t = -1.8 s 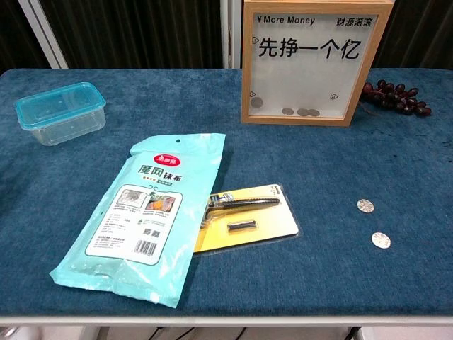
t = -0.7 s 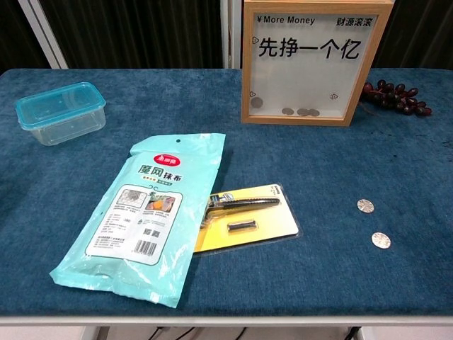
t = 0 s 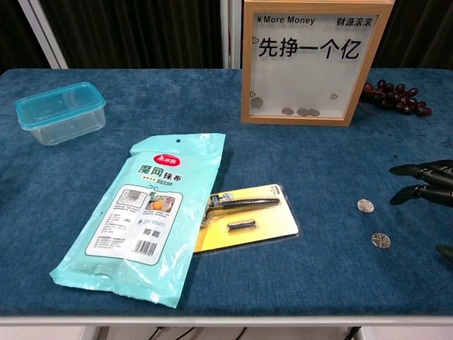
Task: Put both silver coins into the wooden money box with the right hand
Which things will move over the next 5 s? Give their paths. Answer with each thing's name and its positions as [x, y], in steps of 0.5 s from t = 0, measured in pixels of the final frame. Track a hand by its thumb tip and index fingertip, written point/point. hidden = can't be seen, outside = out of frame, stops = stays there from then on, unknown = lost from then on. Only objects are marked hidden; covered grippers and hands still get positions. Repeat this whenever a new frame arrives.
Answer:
larger silver coin: [381, 241] [381, 241] [381, 241] [381, 241] [381, 240] [392, 245] [399, 250] [399, 250] [397, 252] [411, 199] [424, 145]
right robot hand: [437, 248]/[391, 203] [413, 256]/[379, 222] [406, 258]/[377, 230] [404, 259]/[378, 234] [402, 256]/[376, 237] [399, 252]/[387, 244] [402, 252]/[387, 238] [401, 252]/[375, 226] [399, 253]/[390, 245] [413, 199]/[408, 197] [426, 146]/[421, 143]

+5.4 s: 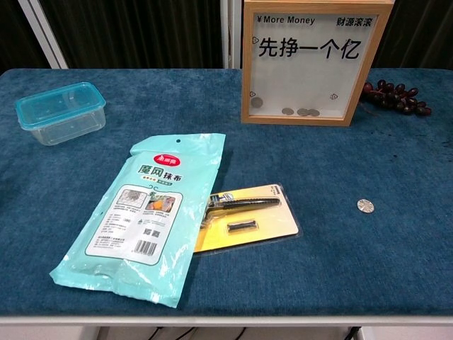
right robot hand: outside outside [323, 0]/[322, 0] [323, 0]/[322, 0] outside outside outside outside [444, 196]/[420, 128] [416, 215]/[378, 153] [392, 215]/[364, 179]

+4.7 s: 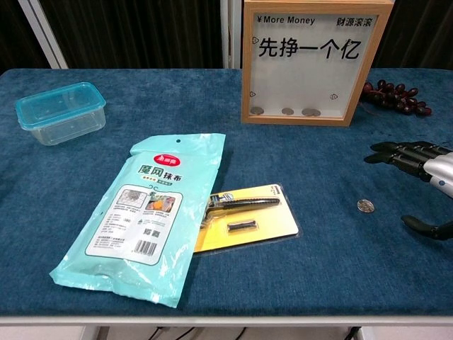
right robot hand: [402, 218]/[365, 160] [386, 213]/[364, 190] [384, 217]/[365, 198] [385, 218]/[365, 199] [384, 218]/[365, 201] [381, 219]/[363, 202] [380, 218]/[362, 203] [379, 214]/[365, 203] [372, 205]/[365, 200] [370, 207]/[362, 202] [369, 208]/[348, 189]

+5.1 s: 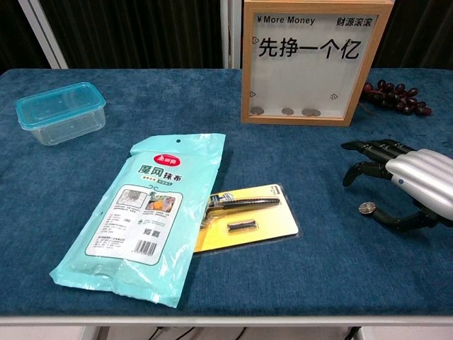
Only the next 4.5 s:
smaller silver coin: [367, 208] [364, 209] [371, 169] [391, 71] hidden hidden hidden hidden hidden [299, 104]
right robot hand: [369, 208]/[345, 185] [365, 210]/[355, 201] [372, 171]/[368, 168] [394, 72]/[388, 68] outside outside [330, 0]/[328, 0] stops

